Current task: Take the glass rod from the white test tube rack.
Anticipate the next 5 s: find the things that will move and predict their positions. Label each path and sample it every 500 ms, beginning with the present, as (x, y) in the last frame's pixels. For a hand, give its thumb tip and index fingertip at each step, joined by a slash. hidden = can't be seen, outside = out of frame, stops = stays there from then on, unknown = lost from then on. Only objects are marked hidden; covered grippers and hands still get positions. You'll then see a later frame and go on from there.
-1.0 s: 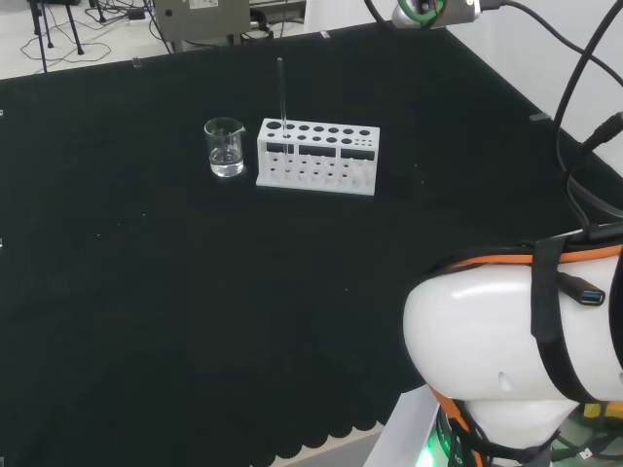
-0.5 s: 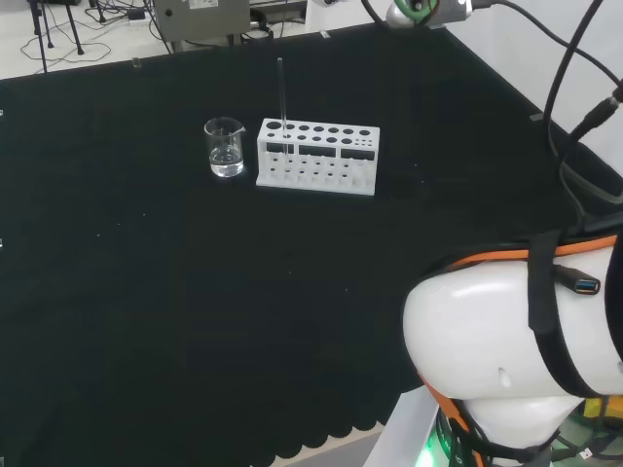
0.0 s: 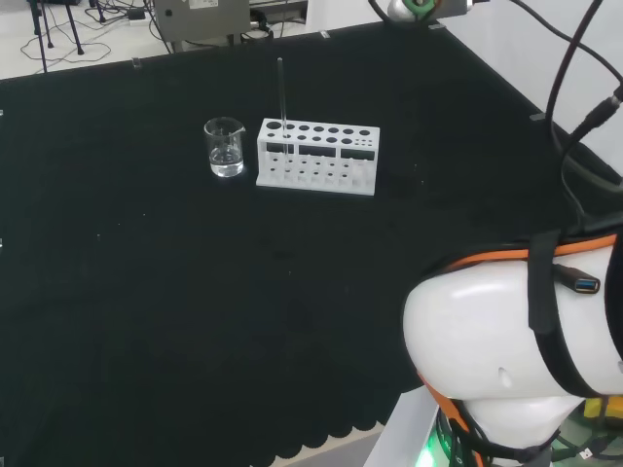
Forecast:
white robot hand: outside outside (279, 8)/(290, 0) (273, 6)/(280, 0) (269, 34)/(273, 0) (267, 47)/(270, 14) (266, 63)/(271, 31) (267, 73)/(272, 44) (271, 82)/(275, 57) (274, 88)/(277, 68) (274, 87)/(274, 69)

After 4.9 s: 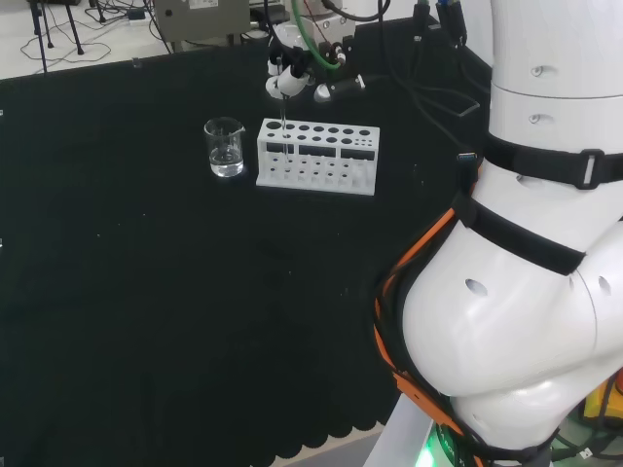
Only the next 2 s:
clear glass rod: (283, 115) (283, 115) (283, 114) (286, 104) (281, 83)
white robot hand: (274, 88)/(274, 69) (275, 84)/(274, 67) (274, 80)/(272, 65) (277, 72)/(274, 57) (272, 48)/(267, 33)

